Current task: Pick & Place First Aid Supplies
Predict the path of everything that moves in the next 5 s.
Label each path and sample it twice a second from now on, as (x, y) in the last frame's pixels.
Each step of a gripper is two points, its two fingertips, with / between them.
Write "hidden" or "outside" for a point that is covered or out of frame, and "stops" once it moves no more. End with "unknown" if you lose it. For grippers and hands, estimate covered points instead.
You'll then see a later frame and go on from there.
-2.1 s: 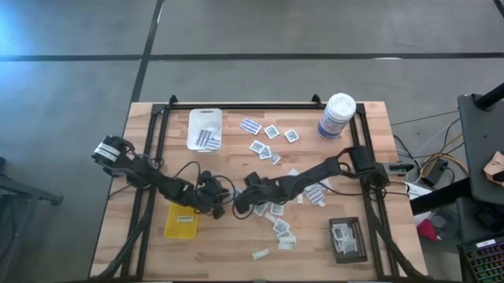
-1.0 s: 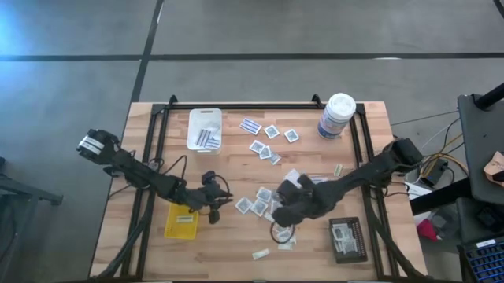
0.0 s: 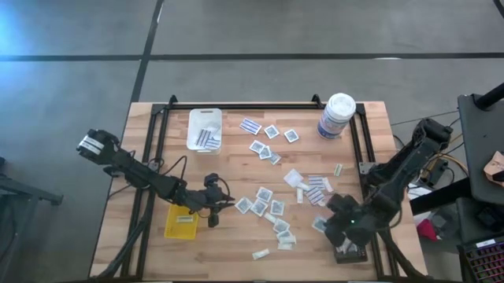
small square wipe packet: (320, 224) (334, 236) (343, 244) stops
robot's left gripper: (234, 200)/(235, 204) (234, 200)/(235, 204) (234, 200)/(234, 204) (234, 200)/(234, 204) (235, 204)/(235, 208) (238, 207)/(238, 211) (250, 211)/(250, 215) (255, 214)/(255, 218) (255, 207)/(256, 211) stops
robot's right gripper: (325, 225)/(325, 225) (345, 243)/(345, 243) (348, 242)/(348, 242) (350, 235)/(354, 233) (337, 231)/(340, 228) (313, 222)/(315, 220) (296, 203)/(298, 200) (286, 201)/(288, 199) (273, 202)/(276, 199) (268, 201)/(272, 198) (263, 208)/(267, 206)

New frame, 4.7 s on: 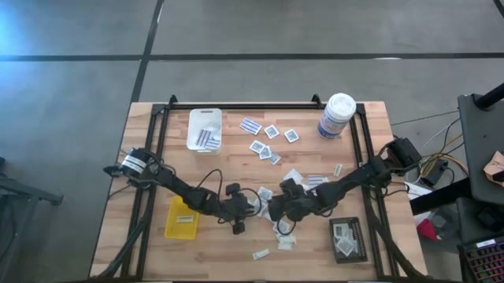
small square wipe packet: (259, 207) (259, 207) (259, 207) (259, 207) (260, 207) (260, 207) (262, 208) (274, 210) (291, 212) (312, 225) (330, 238)
robot's right gripper: (267, 201)/(272, 198) (261, 206)/(265, 203) (263, 205)/(267, 203) (264, 206)/(268, 205) (264, 207)/(268, 206) (264, 207)/(266, 206) (263, 207)/(263, 207) (271, 209)/(271, 209) (294, 214)/(294, 214) (315, 224)/(315, 224) (334, 239)/(334, 239)

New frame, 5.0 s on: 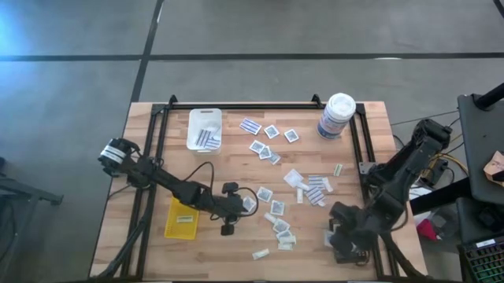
small square wipe packet: (330, 238) (343, 247) hidden hidden (350, 250) (351, 250) hidden hidden hidden (351, 250) (351, 250)
robot's left gripper: (247, 211)/(247, 215) (247, 211)/(247, 215) (247, 211)/(247, 215) (247, 211)/(247, 215) (247, 211)/(247, 215) (247, 211)/(247, 215) (246, 209)/(246, 213) (247, 204)/(247, 208) (252, 188)/(253, 192) (255, 175)/(255, 179) (256, 166)/(256, 170)
robot's right gripper: (334, 239)/(334, 239) (350, 242)/(350, 242) (353, 246)/(353, 246) (353, 249)/(353, 249) (353, 241)/(358, 238) (338, 235)/(342, 233) (309, 227)/(311, 224) (294, 200)/(297, 198) (291, 184)/(293, 182) (290, 174)/(292, 172) (286, 170)/(288, 168)

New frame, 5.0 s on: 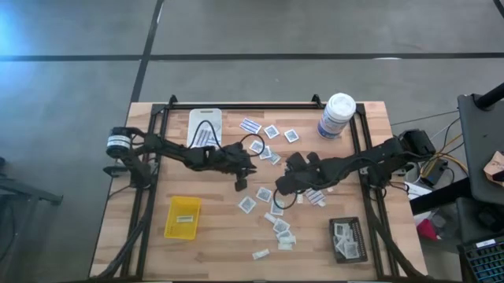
large white bandage packet: hidden (293, 178) (293, 178) (285, 179) (274, 180) stops
robot's left gripper: (256, 167)/(256, 170) (265, 174)/(265, 178) (265, 181)/(265, 185) (265, 180)/(265, 184) (263, 181)/(263, 184) (265, 178)/(265, 181) (263, 179)/(263, 182) (262, 180)/(263, 183) (262, 181)/(262, 184) (263, 182)/(264, 185) (266, 184)/(266, 184)
robot's right gripper: (285, 170)/(287, 168) (292, 180)/(294, 178) (292, 178)/(294, 177) (286, 179)/(288, 178) (273, 180)/(274, 179) (271, 180)/(272, 178) (277, 176)/(279, 174) (283, 179)/(287, 176) stops

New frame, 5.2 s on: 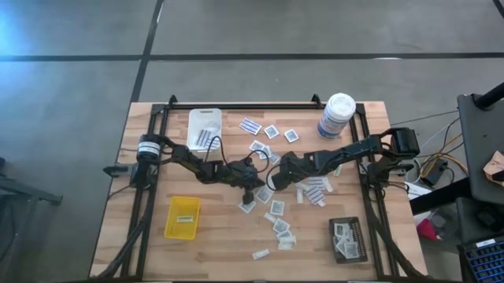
robot's right gripper: (280, 180)/(284, 178) (279, 183)/(283, 181) (276, 186)/(279, 185) (275, 188)/(279, 187) (272, 192)/(276, 190) (272, 189)/(276, 187) (270, 185)/(274, 184) (270, 178)/(274, 177) (269, 179)/(270, 178) stops

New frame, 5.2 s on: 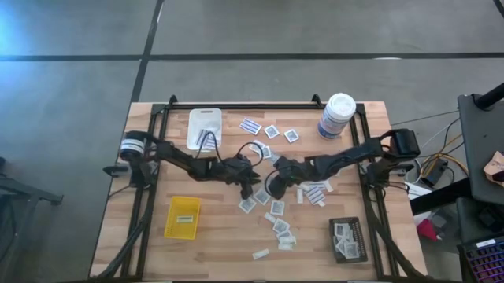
large white bandage packet: (268, 184) (268, 189) (264, 192) (263, 192) (262, 191) (261, 191) (251, 176) (222, 148) (215, 139) stops
robot's left gripper: (260, 176)/(261, 180) (259, 180)/(260, 185) (259, 186)/(259, 190) (260, 187)/(260, 190) (257, 189)/(257, 189) (257, 189)/(257, 189) (251, 178)/(251, 178) (226, 145)/(226, 145) (206, 130)/(206, 130) (209, 135)/(209, 136) (207, 136)/(207, 136)
robot's right gripper: (271, 182)/(271, 182) (271, 191)/(271, 191) (266, 192)/(266, 192) (265, 191)/(265, 191) (264, 191)/(265, 190) (265, 184)/(267, 180) (273, 186)/(276, 181) stops

